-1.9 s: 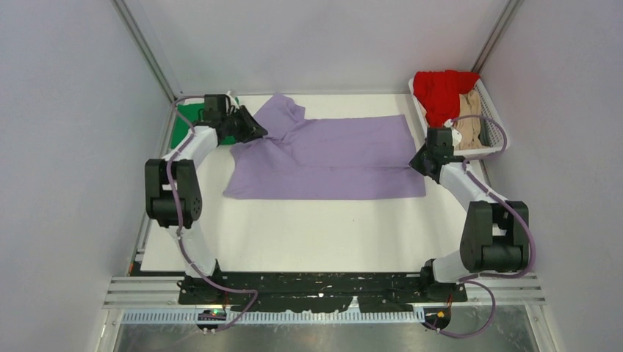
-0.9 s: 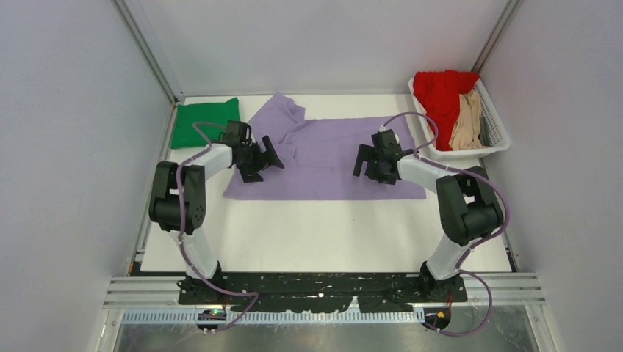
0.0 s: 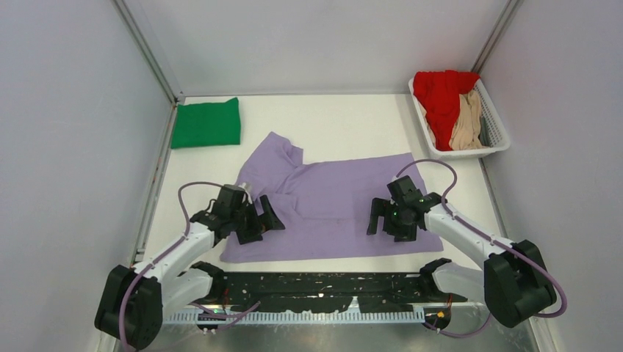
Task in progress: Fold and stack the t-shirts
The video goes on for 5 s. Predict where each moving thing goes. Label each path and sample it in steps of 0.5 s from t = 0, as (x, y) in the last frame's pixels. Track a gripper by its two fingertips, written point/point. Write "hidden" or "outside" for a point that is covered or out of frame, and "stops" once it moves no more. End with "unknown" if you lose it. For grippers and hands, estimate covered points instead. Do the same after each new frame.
robot's left gripper: (261, 237)/(283, 226) (255, 241)/(277, 230) (256, 222)/(280, 211) (246, 185)/(269, 173) (254, 146)/(276, 135) (267, 134)/(288, 124) (273, 145)/(291, 140) (278, 146)/(278, 146) (279, 153)/(280, 153) (274, 147)/(289, 144) (282, 152)/(296, 151)
robot's right gripper: (368, 234)/(394, 240) (367, 239)/(392, 245) (365, 208)/(391, 212) (373, 199)/(399, 205) (380, 187)/(405, 194) (379, 185)/(404, 192) (378, 184)/(403, 192) (379, 187)/(404, 194) (392, 173)/(418, 181) (386, 153)/(411, 161) (387, 160)/(413, 167)

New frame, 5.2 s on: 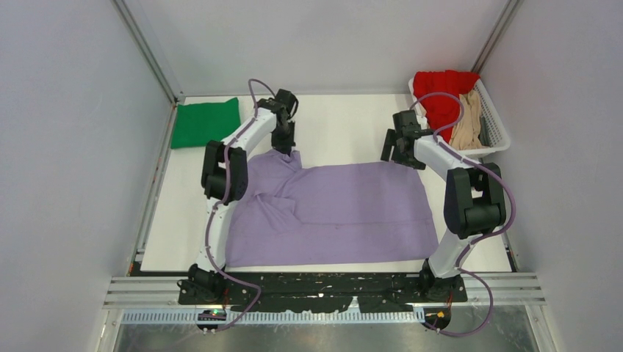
purple t-shirt: (328, 212) (328, 213) (329, 215) (330, 216) (331, 218) (331, 223) stops
robot's left gripper: (288, 154)/(289, 154) (283, 157)/(283, 157) (279, 169)/(280, 169) (276, 173)/(277, 173) (273, 178)/(273, 178) (267, 197)/(267, 197) (261, 217)/(262, 217) (250, 248)/(272, 243) (273, 209)/(296, 204) (242, 247)/(270, 241) (245, 228)/(272, 217)
robot's right gripper: (388, 160)/(414, 167) (383, 146)/(407, 152) (388, 157)/(407, 163) (404, 165)/(410, 166) (406, 166)/(407, 166) (411, 180)/(412, 180) (414, 194)/(416, 195) (412, 206)/(441, 217) (387, 186)/(413, 195) (388, 196)/(413, 204) (390, 198)/(416, 205)

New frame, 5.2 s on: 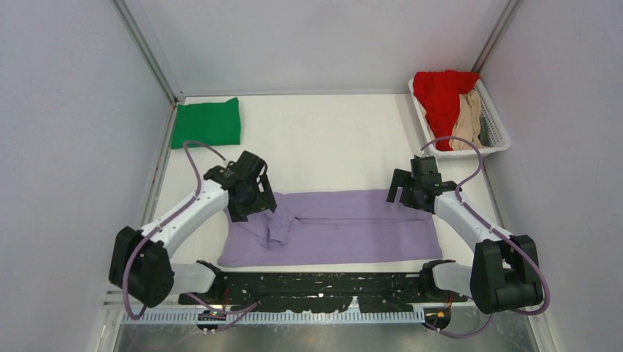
purple t-shirt: (330, 228) (330, 228) (330, 228) (330, 228) (333, 215) (340, 205) (352, 201) (356, 196) (354, 192) (353, 192) (350, 179)
robot's left gripper: (248, 219)/(272, 210) (261, 219)/(261, 219) (234, 255)/(245, 252) (248, 229)/(276, 218) (274, 204)/(296, 190) (319, 156)/(334, 137) (362, 147)/(372, 125) (351, 120)/(355, 99) (337, 99)/(348, 81) (303, 135)/(322, 132) (287, 202)/(307, 197)
robot's right gripper: (390, 198)/(416, 205) (391, 198)/(417, 205) (391, 198)/(417, 205) (385, 193)/(410, 200) (368, 199)/(392, 203) (340, 227)/(360, 223) (330, 251)/(347, 243) (355, 226)/(381, 219) (365, 198)/(392, 199) (338, 181)/(363, 180) (327, 158)/(351, 158)

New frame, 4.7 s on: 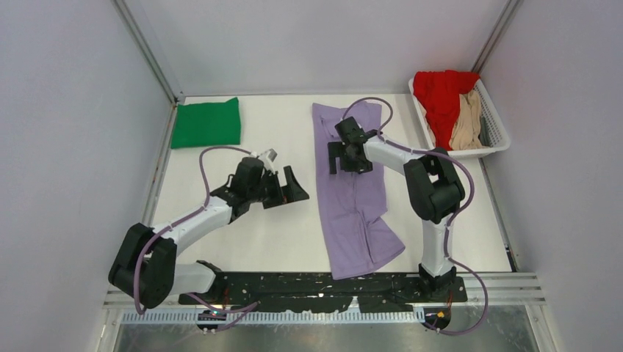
purple t-shirt: (353, 192) (347, 167) (347, 167) (347, 167) (346, 168) (344, 169) (345, 171) (344, 159) (344, 151) stops
robot's left gripper: (288, 200)/(308, 195) (285, 204)/(306, 200) (302, 235)/(321, 237) (319, 245)/(328, 246) (325, 243)/(325, 244) (306, 253)/(306, 253) (310, 247)/(311, 247) (319, 186)/(319, 186) (315, 155)/(316, 155) (318, 149)/(320, 149) (299, 149)/(320, 145)
robot's right gripper: (334, 174)/(359, 173) (318, 142)/(341, 145) (356, 162)/(384, 167) (382, 214)/(403, 219) (389, 229)/(392, 230) (374, 255)/(375, 255) (370, 248)/(371, 248) (375, 190)/(376, 190) (376, 162)/(377, 163) (376, 159)/(377, 159) (370, 149)/(392, 160)

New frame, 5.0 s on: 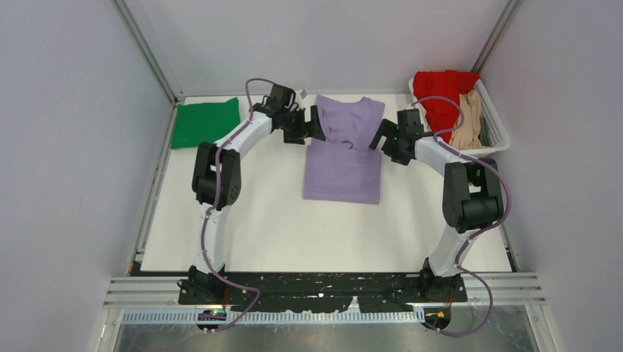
purple t-shirt: (344, 150) (344, 150) (344, 150) (343, 152) (334, 170) (332, 175) (331, 168) (332, 157) (333, 154) (332, 154) (333, 169)
robot's left gripper: (305, 143)/(325, 139) (289, 188)/(310, 184) (299, 198)/(311, 194) (311, 195)/(312, 195) (298, 218)/(299, 218) (293, 224)/(293, 224) (298, 157)/(298, 157) (305, 130)/(305, 130) (304, 129)/(309, 124) (300, 128)/(317, 115) (316, 158)/(332, 145)
robot's right gripper: (369, 148)/(391, 159) (372, 186)/(394, 196) (371, 197)/(383, 202) (371, 200)/(375, 202) (369, 221)/(369, 222) (362, 222)/(363, 222) (368, 170)/(368, 170) (371, 146)/(371, 146) (371, 134)/(374, 137) (370, 128)/(387, 139) (336, 146)/(353, 154)

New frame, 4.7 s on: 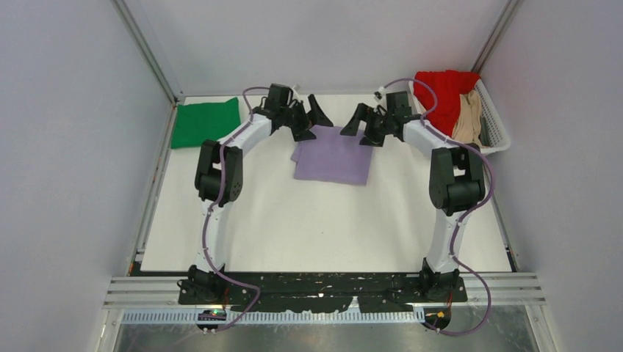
purple t-shirt: (332, 155) (334, 183) (339, 202) (342, 207) (342, 207) (342, 207) (344, 208) (344, 208) (341, 203) (339, 197) (338, 194)
robot's left gripper: (316, 136)/(332, 124) (313, 187)/(329, 176) (304, 216)/(324, 213) (316, 158)/(337, 156) (320, 168)/(337, 166) (328, 171)/(335, 170) (332, 178)/(332, 178) (324, 175)/(324, 175) (312, 170)/(312, 170) (311, 166)/(312, 166) (303, 167)/(303, 167)
robot's right gripper: (343, 134)/(361, 142) (339, 166)/(355, 174) (346, 206)/(365, 212) (378, 176)/(398, 187) (378, 179)/(396, 191) (381, 185)/(389, 190) (385, 184)/(386, 184) (383, 179)/(384, 180) (378, 175)/(379, 176) (374, 167)/(375, 168) (368, 153)/(369, 153)

